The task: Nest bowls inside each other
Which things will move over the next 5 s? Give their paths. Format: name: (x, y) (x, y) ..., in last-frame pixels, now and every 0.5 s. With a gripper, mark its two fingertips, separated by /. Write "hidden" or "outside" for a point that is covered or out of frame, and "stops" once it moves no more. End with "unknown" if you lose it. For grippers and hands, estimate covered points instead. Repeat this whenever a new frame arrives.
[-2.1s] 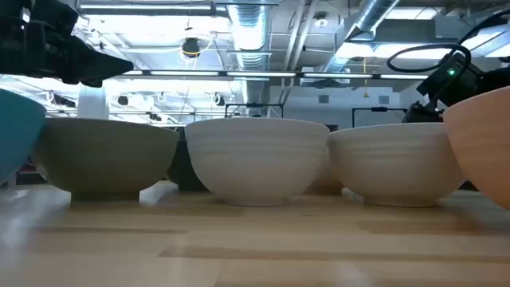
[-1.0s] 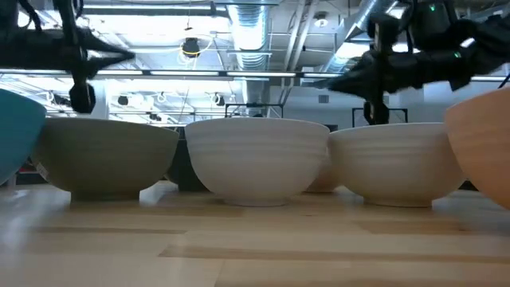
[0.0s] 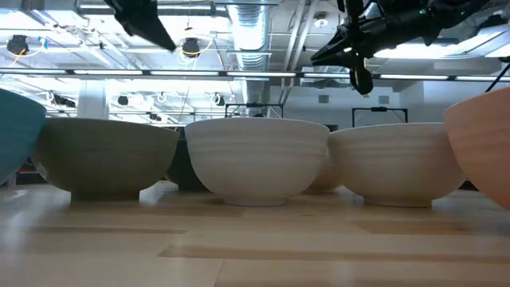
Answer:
white ribbed bowl: (315, 162) (315, 162) (315, 162) (315, 162) (315, 162) (308, 135) (291, 121) (274, 107) (257, 93) (257, 117) (257, 141)
robot's left gripper: (174, 52)/(174, 51) (188, 46)/(188, 46) (195, 28)/(195, 27) (180, 51)/(180, 51) (163, 66)/(163, 66) (162, 65)/(162, 65) (154, 66)/(154, 66) (139, 61)/(139, 60) (120, 61)/(119, 61) (131, 52)/(130, 51) (134, 60)/(134, 60)
robot's right gripper: (310, 60)/(312, 64) (309, 56)/(310, 61) (357, 124)/(360, 126) (340, 141)/(357, 155) (331, 154)/(350, 170) (329, 152)/(330, 152) (317, 110)/(318, 111) (290, 119)/(291, 119) (303, 125)/(304, 126) (296, 115)/(306, 121) (294, 113)/(312, 123)

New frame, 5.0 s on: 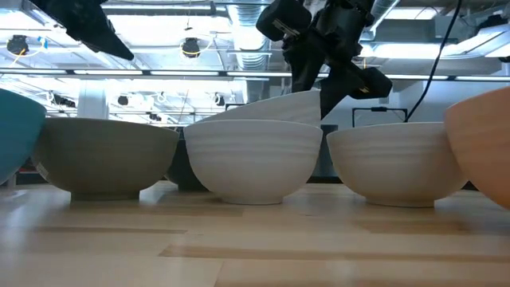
white ribbed bowl: (257, 141) (259, 103) (262, 133) (262, 143) (262, 143) (261, 143) (261, 143) (261, 143) (261, 143) (257, 143) (251, 142)
pale green bowl: hidden hidden hidden hidden hidden hidden hidden hidden (264, 78) (254, 94) (251, 124)
black bowl: (201, 165) (201, 165) (201, 165) (201, 165) (201, 165) (201, 165) (201, 165) (182, 163) stops
olive brown bowl: (104, 159) (104, 159) (104, 159) (104, 159) (104, 159) (104, 159) (104, 159) (76, 156) stops
robot's left gripper: (134, 60)/(134, 60) (149, 72)/(149, 71) (151, 75)/(151, 75) (157, 79)/(157, 78) (161, 61)/(161, 61) (161, 68)/(160, 68) (159, 72)/(158, 72) stops
robot's right gripper: (294, 113)/(312, 123) (304, 118)/(305, 119) (305, 118)/(320, 126) (291, 96)/(314, 110) (287, 137)/(306, 144) (275, 146)/(293, 155) (272, 153)/(284, 159) (269, 126)/(269, 126) (304, 59)/(305, 60) (301, 97)/(306, 99) (271, 68)/(297, 85)

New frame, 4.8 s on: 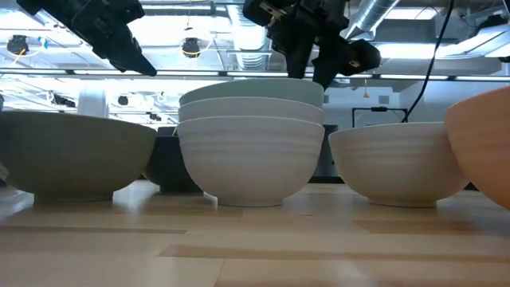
white ribbed bowl: (251, 161) (251, 161) (251, 161) (251, 161) (251, 161) (251, 161) (251, 161) (251, 161) (258, 162) (264, 162) (266, 161)
white ribbed bowl: (251, 142) (251, 142) (251, 142) (251, 142) (251, 142) (251, 142) (251, 142) (251, 142) (258, 143) (264, 144) (266, 143)
pale green bowl: (251, 124) (251, 124) (251, 124) (251, 124) (251, 124) (251, 124) (251, 124) (251, 124) (259, 126) (265, 127) (266, 126)
black bowl: (181, 163) (181, 163) (181, 163) (181, 163) (181, 163) (178, 146) (206, 51) (244, 46) (263, 80) (266, 98) (267, 99)
olive brown bowl: (73, 155) (73, 155) (73, 155) (73, 155) (73, 155) (37, 154) (32, 154) stops
robot's left gripper: (156, 73)/(155, 73) (152, 104)/(151, 104) (158, 130)/(158, 129) (165, 131)/(165, 128) (158, 154)/(159, 151) (182, 130)/(182, 130) (206, 46)/(206, 46) (249, 68)/(249, 68) (253, 101)/(253, 101) (245, 101)/(248, 96) (240, 40)/(245, 29)
robot's right gripper: (295, 91)/(315, 101) (266, 62)/(288, 77) (283, 66)/(302, 79) (289, 61)/(305, 73) (291, 63)/(307, 75) (298, 66)/(314, 77) (322, 78)/(337, 84) (338, 61)/(353, 68) (343, 57)/(357, 64) (348, 56)/(360, 65) (361, 64)/(371, 75)

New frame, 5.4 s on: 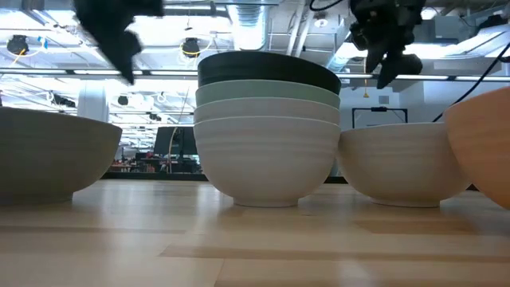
black bowl: (269, 100) (269, 100) (269, 100) (269, 100) (269, 100) (269, 100) (271, 109) (269, 111) (267, 112) stops
olive brown bowl: (31, 154) (31, 154) (27, 152) (77, 108) (214, 2) (261, 24) (272, 77) (269, 89) (267, 101) stops
cream ribbed bowl: (406, 164) (406, 164) (406, 164) (406, 164) (406, 164) (406, 164) (410, 164) (410, 164) (410, 164) (406, 116) (347, 8)
robot's left gripper: (133, 86)/(127, 78) (62, 118)/(45, 108) (52, 156)/(35, 149) (112, 115)/(112, 115) (214, 28)/(214, 28) (258, 63)/(258, 63) (264, 96)/(264, 95) (249, 95)/(252, 88) (262, 51)/(264, 41) (226, 48)/(228, 37) (101, 43)/(94, 21)
robot's right gripper: (368, 73)/(379, 88) (362, 64)/(375, 81) (361, 57)/(375, 76) (371, 64)/(385, 80) (400, 122)/(415, 133) (405, 125)/(419, 137) (409, 124)/(421, 136) (414, 122)/(427, 136) (426, 149)/(443, 164) (420, 136)/(421, 137) (369, 39)/(370, 40)

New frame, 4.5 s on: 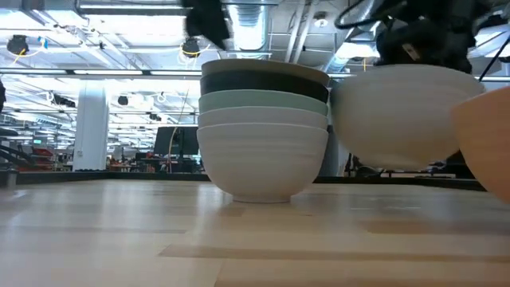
black bowl: (264, 112) (264, 112) (264, 112) (262, 109) (259, 104) stops
olive brown bowl: (265, 101) (265, 101) (265, 97) (262, 93) (260, 89) stops
cream ribbed bowl: (406, 116) (347, 8) (280, 64) (264, 71) (261, 64) stops
robot's left gripper: (226, 48)/(228, 37) (101, 43)/(94, 21) (13, 60)/outside outside outside outside outside outside outside outside (10, 28)/(10, 28)
robot's right gripper: (420, 136)/(421, 137) (369, 39)/(370, 40) (312, 72)/(317, 76) (301, 60)/(305, 66) (298, 60)/(302, 69) (316, 63)/(320, 69) (310, 59)/(314, 65) (310, 65)/(314, 70) (315, 68)/(319, 73) (325, 72)/(328, 77) (335, 67)/(337, 69)

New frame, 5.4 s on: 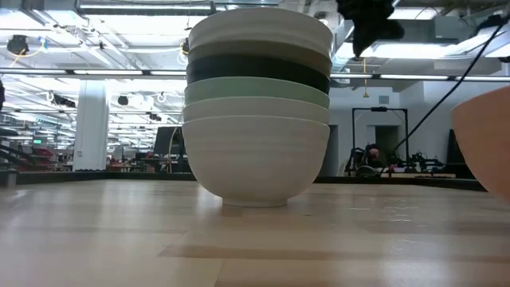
olive brown bowl: (259, 88) (259, 88) (259, 88) (250, 84) (261, 84) (263, 81) (266, 77) stops
cream ribbed bowl: (261, 63) (261, 63) (260, 73) (250, 65) (261, 65) (263, 61) (266, 57) stops
teal bowl: hidden (254, 0) (260, 19) (249, 29) (261, 54) (261, 48) (265, 44) stops
orange bowl: (508, 145) (508, 145) (508, 145) (508, 145) (508, 145) (508, 145) (508, 145) (500, 105) (489, 54) (418, 0) (307, 0)
robot's left gripper: outside (244, 14)/(244, 14) (245, 61)/(245, 60) (231, 80)/(231, 80) (257, 51)/(258, 44) (246, 66)/(247, 56) (257, 55)/(258, 43) (245, 22)/(246, 10) (219, 31)/(219, 24) (142, 50)/(142, 42) (133, 28)/(134, 17)
robot's right gripper: (354, 55)/(357, 57) (412, 62)/(415, 64) (442, 64)/(444, 68) (508, 82)/(508, 86) outside outside outside outside outside outside (328, 12)/(329, 14)

